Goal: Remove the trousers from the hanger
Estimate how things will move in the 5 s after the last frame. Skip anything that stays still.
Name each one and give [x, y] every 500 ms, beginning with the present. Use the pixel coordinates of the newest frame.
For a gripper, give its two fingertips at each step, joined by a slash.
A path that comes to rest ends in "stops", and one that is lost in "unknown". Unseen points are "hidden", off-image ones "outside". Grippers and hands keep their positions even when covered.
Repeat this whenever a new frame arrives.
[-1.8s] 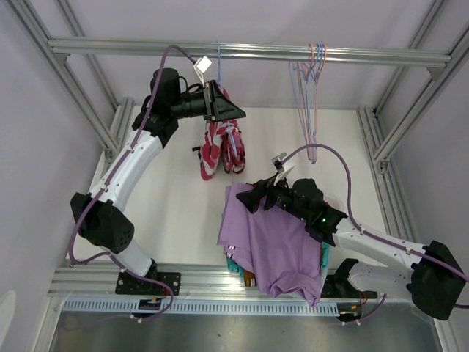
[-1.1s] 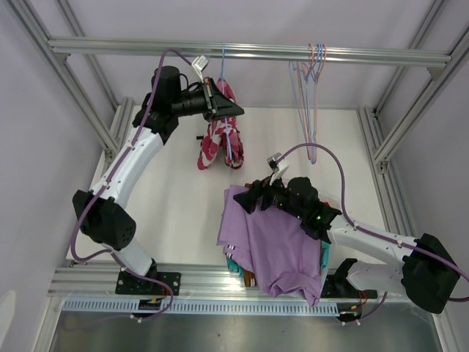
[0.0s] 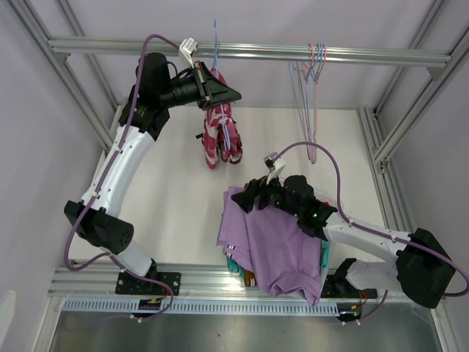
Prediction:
pink camouflage trousers: [221, 122] [196, 138] [175, 155] [184, 162] [191, 168] [185, 167] [184, 165] [186, 163] stops
light blue wire hanger: [221, 92] [199, 120] [180, 145] [177, 151] [174, 156] [173, 154] [173, 153] [175, 152] stops
robot's left gripper: [240, 95]/[240, 95] [215, 121]/[215, 121] [204, 150]/[204, 150] [188, 157]/[188, 157] [183, 156]/[183, 156] [183, 155]/[183, 155] [183, 154]/[183, 154] [183, 153]/[183, 153] [186, 151]/[186, 151] stops
robot's right gripper: [233, 196]/[248, 187] [233, 198]/[248, 187] [215, 203]/[232, 189] [202, 199]/[221, 184] [184, 188]/[206, 173] [190, 183]/[211, 170] [189, 176]/[206, 166] [202, 169]/[220, 162] [212, 168]/[233, 162] [196, 172]/[217, 163] [189, 183]/[209, 171]

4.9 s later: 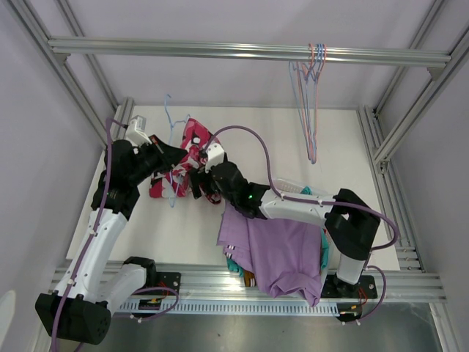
pink camouflage trousers: [189, 163] [190, 163] [190, 163] [189, 162] [189, 162] [188, 163] [190, 163] [197, 163] [211, 154] [224, 133] [269, 132]
light blue wire hanger: [177, 150] [177, 150] [177, 150] [177, 150] [177, 150] [178, 150] [179, 149] [183, 148] [184, 146] [186, 145] [188, 144]
robot's right gripper: [189, 182]/[210, 170] [189, 180]/[210, 169] [192, 174]/[213, 164] [192, 167]/[212, 159] [193, 165]/[206, 160] [196, 162]/[197, 162] [199, 160]/[200, 160] [201, 143]/[202, 143] [210, 119]/[212, 119] [238, 94]/[240, 93] [293, 99]/[295, 99]

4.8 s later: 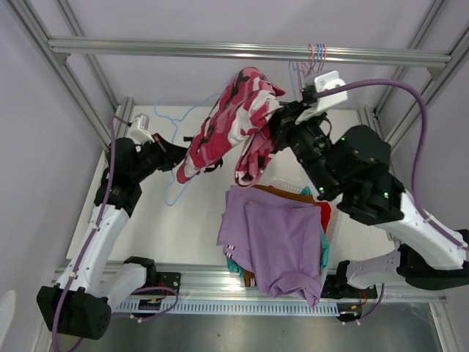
pink camouflage trousers: [234, 125] [342, 149] [357, 171] [325, 189] [338, 195] [328, 208] [306, 222] [296, 232] [285, 232] [282, 232] [281, 232]
light blue wire hanger: [190, 142] [185, 147] [174, 151] [174, 152] [176, 153] [178, 155] stops
robot's right gripper: [267, 100]/[269, 99] [370, 93]/[372, 93] [380, 125]/[382, 124] [351, 148]/[352, 148] [382, 147]/[384, 147] [359, 162]/[360, 161] [293, 181]/[294, 180] [265, 203]/[265, 203] [246, 223]/[247, 222] [243, 224]/[256, 212] [255, 210]/[257, 209]

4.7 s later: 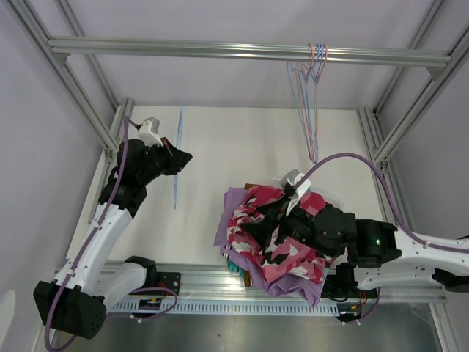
light blue wire hanger: [179, 156] [179, 156] [180, 157] [178, 154] [176, 150] [195, 135] [221, 119] [250, 109] [273, 101] [288, 101] [296, 102]
robot's left gripper: [191, 156]/[191, 156] [191, 156]/[191, 156] [192, 156]/[192, 156] [192, 156]/[192, 156] [190, 150]/[190, 150] [196, 139]/[196, 139] [240, 125]/[240, 125] [266, 106]/[266, 106] [288, 106]/[288, 106] [300, 103]/[300, 103] [312, 107]/[312, 107]
robot's right gripper: [241, 223]/[256, 208] [269, 203]/[269, 202] [269, 225]/[269, 225] [271, 207]/[280, 203] [265, 199]/[284, 191] [270, 181]/[290, 172] [307, 125]/[335, 119] [342, 113]/[372, 109] [373, 119]/[400, 117] [369, 131]/[397, 129] [368, 137]/[395, 134]

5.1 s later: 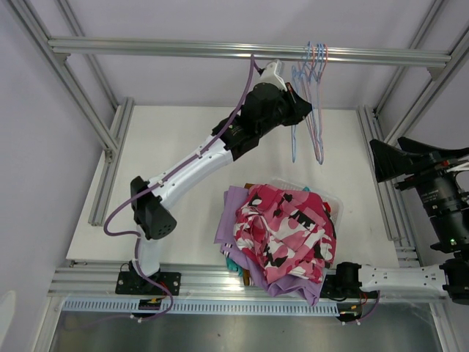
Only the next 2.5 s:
robot's left gripper: [312, 107]/[312, 107] [312, 108]/[317, 107] [302, 118]/[325, 113] [267, 107]/[294, 108] [155, 122]/[183, 117] [138, 152]/[165, 147]
robot's right gripper: [372, 138]/[398, 136] [371, 141]/[397, 139] [364, 143]/[391, 141] [331, 145]/[367, 141] [325, 109]/[364, 115] [303, 134]/[340, 136]

